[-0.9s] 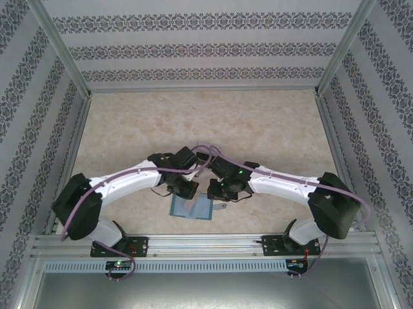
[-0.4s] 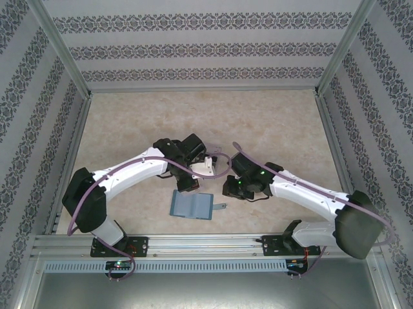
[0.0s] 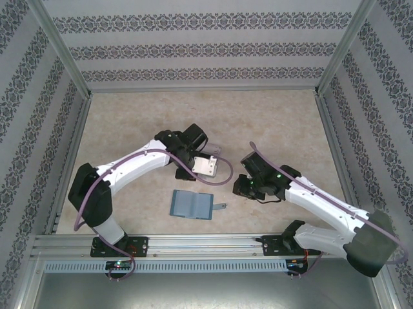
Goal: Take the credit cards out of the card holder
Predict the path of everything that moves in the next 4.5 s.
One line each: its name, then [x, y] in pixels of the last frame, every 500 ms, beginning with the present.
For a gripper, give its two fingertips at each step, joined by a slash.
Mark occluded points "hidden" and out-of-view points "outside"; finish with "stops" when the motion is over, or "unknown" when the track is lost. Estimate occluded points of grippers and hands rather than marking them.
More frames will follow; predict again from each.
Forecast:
pale pink credit card: hidden [194, 159] [197, 157] [199, 156] [201, 156] [204, 154] [207, 150] stops
robot's left gripper: [195, 174]/[195, 175] [203, 154]/[203, 155] [207, 149]/[207, 150] [207, 147]/[207, 148] [209, 143]/[209, 144] [210, 145]/[208, 148] [211, 125]/[208, 147] [165, 133]/[180, 151] [124, 150]/[146, 155] [122, 150]/[144, 150]
robot's right gripper: [236, 191]/[240, 192] [243, 192]/[248, 194] [244, 192]/[249, 194] [243, 192]/[248, 194] [244, 192]/[248, 194] [244, 192]/[249, 193] [244, 187]/[251, 190] [246, 171]/[267, 177] [267, 150]/[290, 152] [269, 142]/[290, 143]

